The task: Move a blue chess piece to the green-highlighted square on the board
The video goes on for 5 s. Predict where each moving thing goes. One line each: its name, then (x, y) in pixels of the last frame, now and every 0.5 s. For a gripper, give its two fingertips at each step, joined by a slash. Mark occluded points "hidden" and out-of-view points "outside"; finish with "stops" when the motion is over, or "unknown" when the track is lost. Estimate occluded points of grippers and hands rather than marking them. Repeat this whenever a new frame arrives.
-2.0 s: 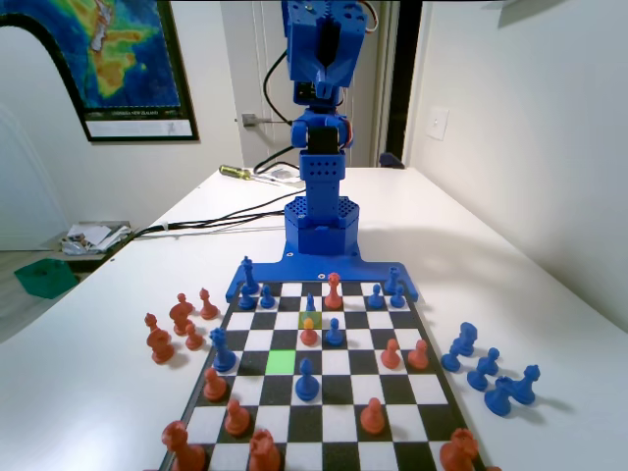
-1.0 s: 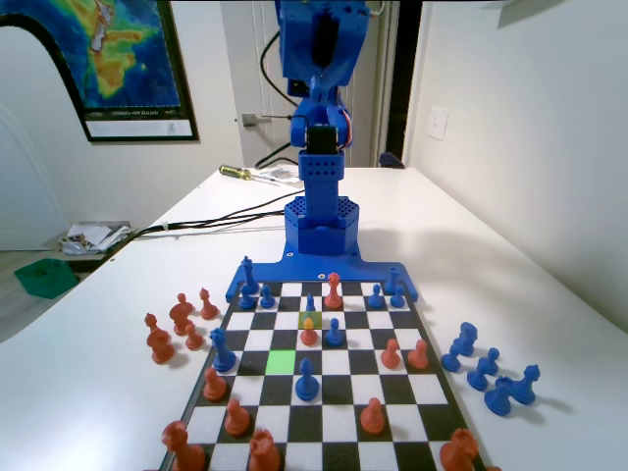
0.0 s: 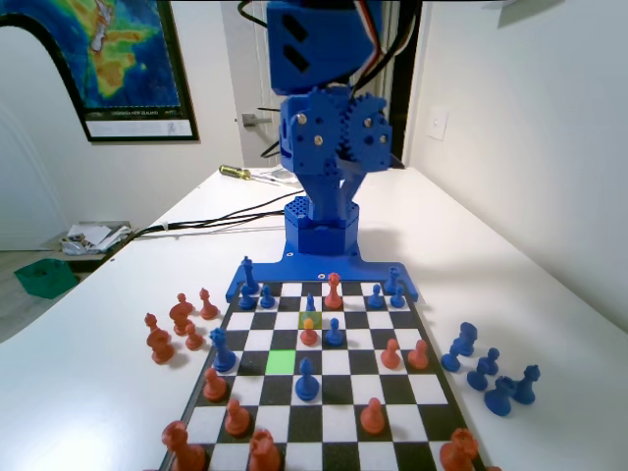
blue chess pawn: (310, 311) (310, 311) (310, 311) (310, 311) (310, 311) (310, 311) (310, 311) (308, 306) (304, 298) (299, 296) (289, 319)
gripper: (325, 253)/(343, 250) (315, 300)/(336, 295) (299, 322)/(315, 318) (296, 327)/(311, 323) (305, 328)/(319, 323) (310, 329)/(322, 325) (309, 331)/(318, 328) (309, 332)/(310, 332) (308, 316)/(310, 316) (294, 310)/(296, 310) (281, 334)/(284, 334)

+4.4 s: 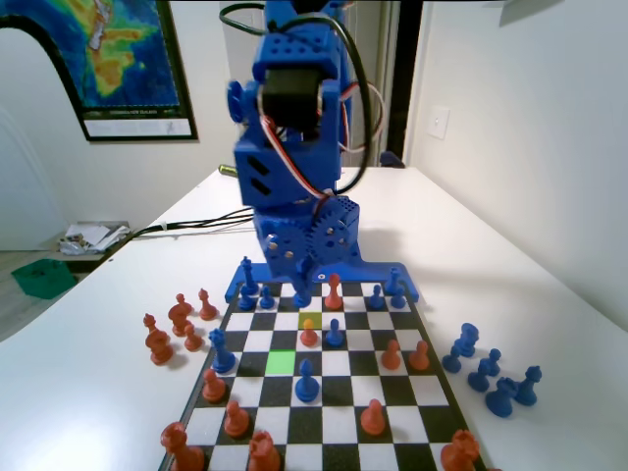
blue chess pawn: (301, 291) (291, 314) (282, 337) (281, 346) (281, 355) stops
gripper: (299, 310)/(301, 310) (282, 326)/(284, 326) (279, 357)/(282, 357) (279, 371)/(281, 371) (277, 381)/(280, 380) (275, 391)/(293, 387) (282, 367)/(301, 363) (290, 308)/(307, 306) (321, 181)/(330, 181) (325, 146)/(325, 146) (324, 134)/(324, 134)

